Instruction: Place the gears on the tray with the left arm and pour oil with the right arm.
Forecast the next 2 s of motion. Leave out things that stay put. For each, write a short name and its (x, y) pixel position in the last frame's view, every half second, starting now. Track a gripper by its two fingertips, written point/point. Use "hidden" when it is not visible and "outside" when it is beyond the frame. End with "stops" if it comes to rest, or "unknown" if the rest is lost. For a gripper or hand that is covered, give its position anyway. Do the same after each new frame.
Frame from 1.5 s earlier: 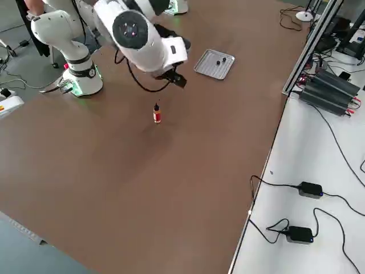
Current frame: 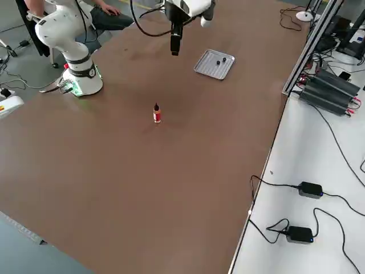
robot gripper: (204, 26)/(207, 22) (195, 24)/(198, 20) (188, 23)/(191, 19) stops

